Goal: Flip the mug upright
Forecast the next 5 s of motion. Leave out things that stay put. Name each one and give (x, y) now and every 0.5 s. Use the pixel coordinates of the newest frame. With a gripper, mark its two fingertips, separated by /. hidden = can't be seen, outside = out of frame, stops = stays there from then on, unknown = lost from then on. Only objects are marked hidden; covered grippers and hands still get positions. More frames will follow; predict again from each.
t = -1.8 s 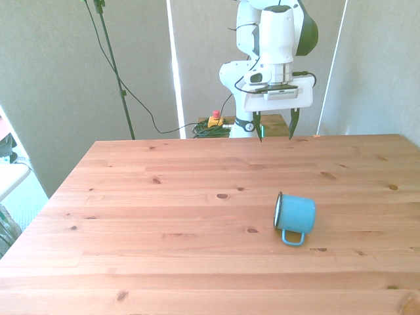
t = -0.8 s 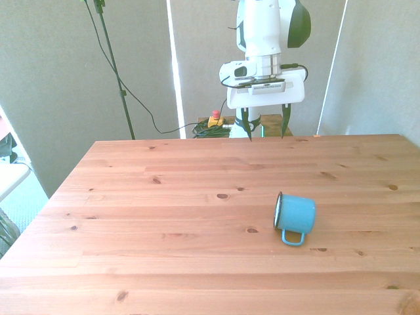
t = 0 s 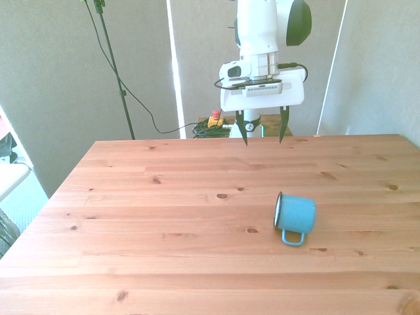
gripper: (249, 141)/(280, 139) (257, 154)/(290, 152) (256, 157)/(290, 155) (247, 165)/(284, 165) (248, 178)/(286, 179) (257, 171)/(291, 161) (263, 173)/(296, 161) (271, 162)/(298, 140) (278, 152)/(299, 126) (277, 134)/(286, 104) (285, 132)/(294, 101)

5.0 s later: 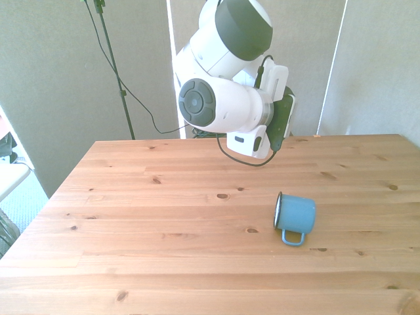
gripper: (285, 132)/(294, 101) (309, 129)/(319, 93) (328, 155)/(346, 117) (331, 143)/(348, 107) (338, 159)/(359, 122) (346, 165)/(369, 126) (315, 168)/(339, 130) (271, 166)/(291, 129) (243, 172)/(260, 139) (243, 190)/(258, 161) (245, 194)/(260, 165)

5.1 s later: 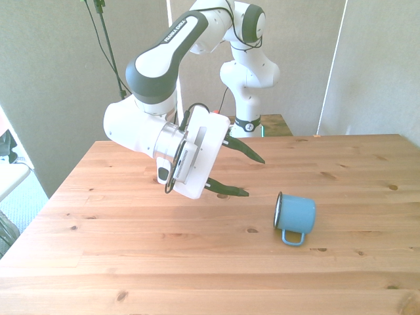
gripper: (245, 193)/(260, 164) (261, 204)/(277, 177) (272, 210)/(288, 183) (283, 212)/(299, 184) (286, 212)/(302, 184) (287, 215)/(303, 187) (289, 218)/(305, 189) (296, 219)/(312, 190) (306, 220)/(322, 191) (309, 220)/(325, 191) (302, 212)/(313, 190)

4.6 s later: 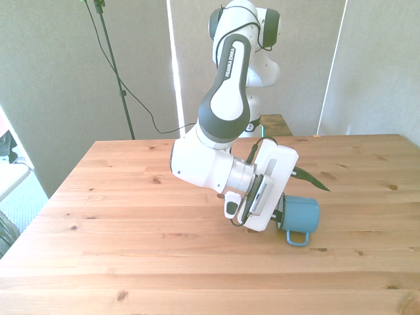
blue enamel mug: (299, 217) (298, 217) (298, 217) (296, 216) (294, 214) (292, 213) (297, 202) (286, 176) (270, 176) (252, 181) (230, 183)
gripper: (309, 220)/(324, 191) (298, 211)/(310, 189) (295, 202)/(298, 195) (297, 199)/(297, 199) (297, 199)/(297, 199) (299, 196)/(299, 196) (303, 186)/(303, 186) (296, 161)/(296, 161) (285, 157)/(285, 157) (265, 173)/(265, 173) (247, 181)/(247, 181)

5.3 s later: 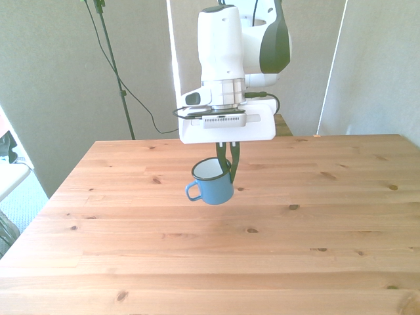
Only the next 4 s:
blue enamel mug: (212, 181) (203, 173) (204, 197) (200, 210) (193, 216) stops
gripper: (230, 180)/(230, 180) (220, 173)/(220, 173) (224, 200)/(224, 200) (216, 214)/(216, 214) (209, 219)/(209, 219) (212, 221)/(212, 221) (207, 221)/(216, 222) (201, 220)/(223, 223) (196, 217)/(230, 222)

